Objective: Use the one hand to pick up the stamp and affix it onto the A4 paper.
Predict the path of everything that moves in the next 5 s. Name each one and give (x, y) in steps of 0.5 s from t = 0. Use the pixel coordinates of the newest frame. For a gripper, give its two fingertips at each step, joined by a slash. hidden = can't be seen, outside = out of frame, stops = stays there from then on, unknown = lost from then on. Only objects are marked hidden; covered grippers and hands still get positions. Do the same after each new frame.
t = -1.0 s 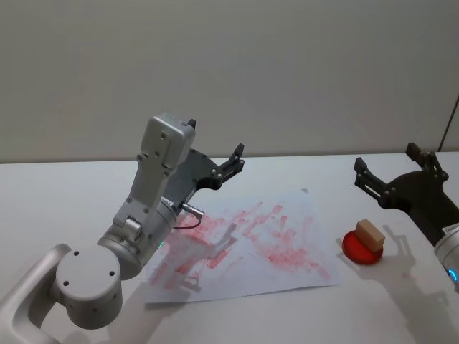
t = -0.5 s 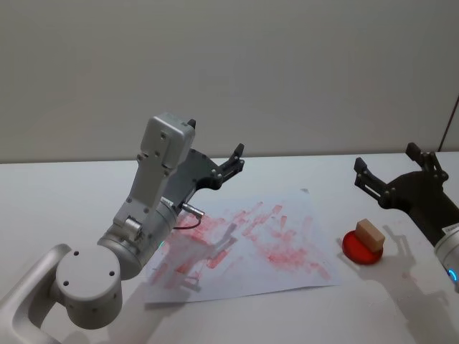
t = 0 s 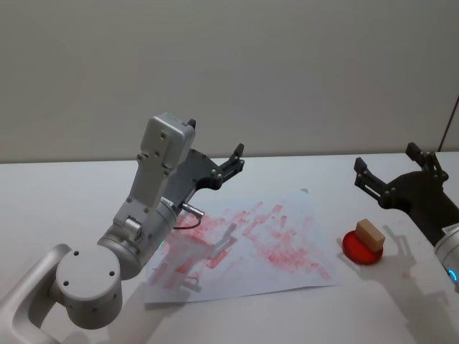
wooden stamp: (369, 236) (369, 236) (369, 236) (369, 236) (369, 236) (369, 236) (368, 236) (359, 221) (349, 204) (313, 190) (286, 207)
robot's right gripper: (358, 164)/(406, 149) (363, 171)/(412, 157) (376, 205)/(425, 193) (369, 225)/(417, 213) (353, 236)/(397, 223) (349, 240)/(386, 228) (356, 238)/(375, 232) (361, 237)/(370, 233) (346, 209)/(355, 204) (305, 191)/(313, 185) (278, 210)/(286, 204)

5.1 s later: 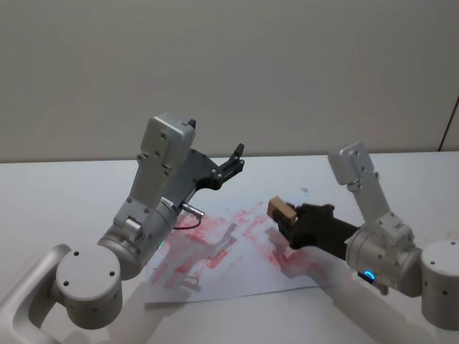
wooden stamp: (282, 212) (280, 229) (280, 234) (289, 211) (320, 190) (366, 198) (379, 226) (377, 231) (373, 232) (370, 233) (368, 234)
robot's right gripper: (276, 216)/(284, 211) (275, 241)/(282, 236) (275, 243)/(282, 238) (279, 215)/(287, 209) (317, 180)/(326, 175) (360, 202)/(370, 198) (372, 231)/(382, 227) (372, 236)/(381, 232) (363, 231)/(373, 227) (354, 230)/(374, 223) (344, 233)/(382, 219)

